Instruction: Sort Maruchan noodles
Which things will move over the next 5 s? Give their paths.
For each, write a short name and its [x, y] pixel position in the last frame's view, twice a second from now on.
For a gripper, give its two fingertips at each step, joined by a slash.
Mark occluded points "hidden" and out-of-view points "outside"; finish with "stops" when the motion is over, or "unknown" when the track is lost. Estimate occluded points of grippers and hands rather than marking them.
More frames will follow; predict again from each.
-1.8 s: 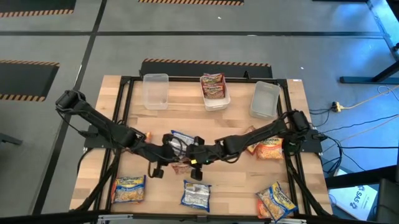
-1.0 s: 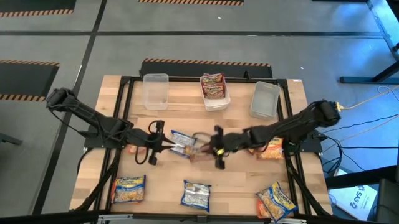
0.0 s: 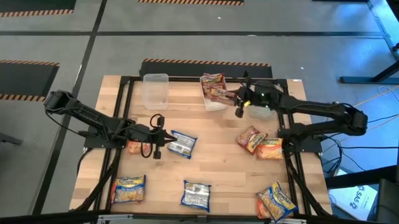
dark red noodle packet: [223, 96] [219, 94] [215, 94] stops
robot's right gripper: [225, 96]/[226, 94] [221, 91]/[221, 88] [218, 93]/[218, 91] [213, 96]/[213, 93] [213, 97]/[214, 95] [214, 94]/[215, 90] [216, 90]/[219, 83] [220, 132]/[220, 124] [241, 161]/[244, 156] [259, 149]/[266, 145] [253, 145]/[260, 143]

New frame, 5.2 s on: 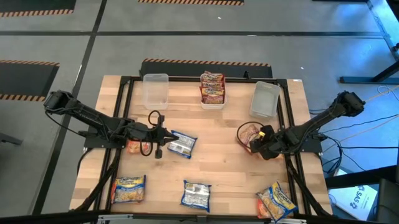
dark red noodle packet: [251, 139] [249, 137] [246, 137] [243, 137] [240, 137] [233, 138] [228, 139] [227, 140] [223, 142] [224, 142] [220, 144]
robot's left gripper: [179, 138]/[179, 139] [180, 137]/[180, 137] [180, 137]/[180, 137] [185, 137]/[185, 138] [205, 140]/[205, 141] [209, 141]/[209, 142] [217, 147]/[217, 147] [217, 141]/[217, 141] [214, 133]/[214, 133] [216, 154]/[216, 155] [207, 139]/[207, 140]
robot's right gripper: [252, 145]/[259, 143] [253, 140]/[255, 139] [243, 144]/[243, 144] [246, 143]/[248, 142] [254, 134]/[259, 131] [237, 140]/[240, 137] [240, 129]/[244, 125] [237, 139]/[239, 135] [230, 150]/[232, 146] [232, 130]/[236, 125] [230, 150]/[232, 145]

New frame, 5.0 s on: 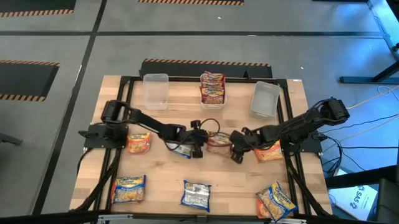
dark red noodle packet: [220, 144] [221, 145] [221, 145] [221, 145] [222, 145] [221, 145] [218, 140] [215, 126] [212, 106] [211, 95] [213, 97]
robot's left gripper: [207, 139]/[207, 140] [209, 149]/[209, 149] [213, 155]/[213, 156] [213, 153]/[213, 154] [213, 153]/[213, 154] [213, 153]/[213, 154] [203, 152]/[203, 153] [183, 145]/[183, 145] stops
robot's right gripper: [230, 150]/[232, 145] [228, 130]/[232, 123] [221, 134]/[225, 125] [219, 142]/[222, 135] [219, 145]/[221, 138] [219, 144]/[220, 141] [217, 141]/[217, 140] [211, 110]/[211, 108] [214, 91]/[214, 89] [214, 99]/[213, 97] [212, 102]/[212, 99]

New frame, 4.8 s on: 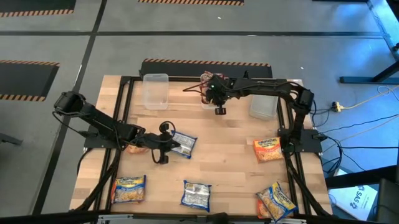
blue noodle packet: [182, 144] [182, 144] [182, 144] [182, 144] [182, 144] [185, 147] [195, 159] [195, 159] [196, 158] stops
robot's left gripper: [181, 145]/[181, 146] [181, 145]/[181, 146] [182, 145]/[182, 146] [182, 152]/[182, 152] [179, 150]/[179, 151] [182, 147]/[182, 148] [191, 155]/[192, 155] [192, 154]/[192, 154] [194, 153]/[194, 154] stops
robot's right gripper: [213, 101]/[212, 99] [213, 102]/[214, 95] [212, 128]/[213, 118] [206, 173]/[206, 162] [207, 175]/[207, 165] [206, 175]/[207, 165] [205, 173]/[206, 163] [199, 176]/[200, 166] [200, 178]/[200, 168] [202, 172]/[201, 162] [198, 169]/[197, 160]

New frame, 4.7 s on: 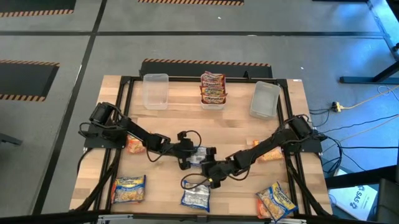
blue noodle packet: [197, 156] [198, 155] [199, 154] [199, 153] [206, 145] [212, 137] [223, 124] [249, 95] [243, 97] [220, 116] [217, 128]
robot's left gripper: [195, 151]/[195, 152] [195, 150]/[195, 150] [196, 149]/[196, 149] [196, 149]/[196, 149] [194, 150]/[194, 150] [183, 146]/[183, 146] [181, 152]/[181, 153] [181, 145]/[181, 146] [184, 142]/[184, 142] [187, 137]/[188, 143] [194, 130]/[194, 136]
robot's right gripper: [201, 171]/[200, 162] [195, 167]/[195, 158] [195, 164]/[196, 155] [198, 160]/[198, 152] [198, 160]/[198, 157] [203, 154]/[204, 151] [224, 125]/[225, 122] [252, 96]/[253, 94] [239, 101]/[240, 98] [226, 119]/[226, 116] [222, 130]/[221, 127]

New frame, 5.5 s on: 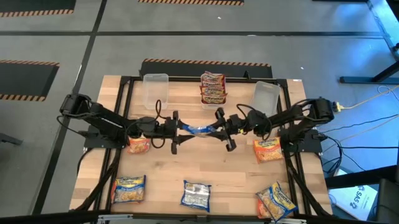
blue noodle packet: [199, 130] [196, 130] [196, 130] [192, 130] [181, 115] [164, 88] [156, 83] [153, 83] [153, 83] [154, 82] [154, 80]
robot's left gripper: [196, 129]/[196, 136] [196, 130]/[195, 138] [196, 130]/[196, 135] [195, 131]/[195, 137] [170, 115]/[171, 120] [152, 83]/[153, 88] [150, 81]/[150, 85] [148, 83]/[148, 88] [151, 80]/[152, 84] [153, 80]/[154, 84] [151, 76]/[152, 81]
robot's right gripper: [206, 134]/[205, 130] [203, 131]/[202, 128] [203, 132]/[202, 128] [210, 137]/[208, 125] [210, 141]/[212, 130] [204, 143]/[206, 132] [204, 143]/[206, 133] stops

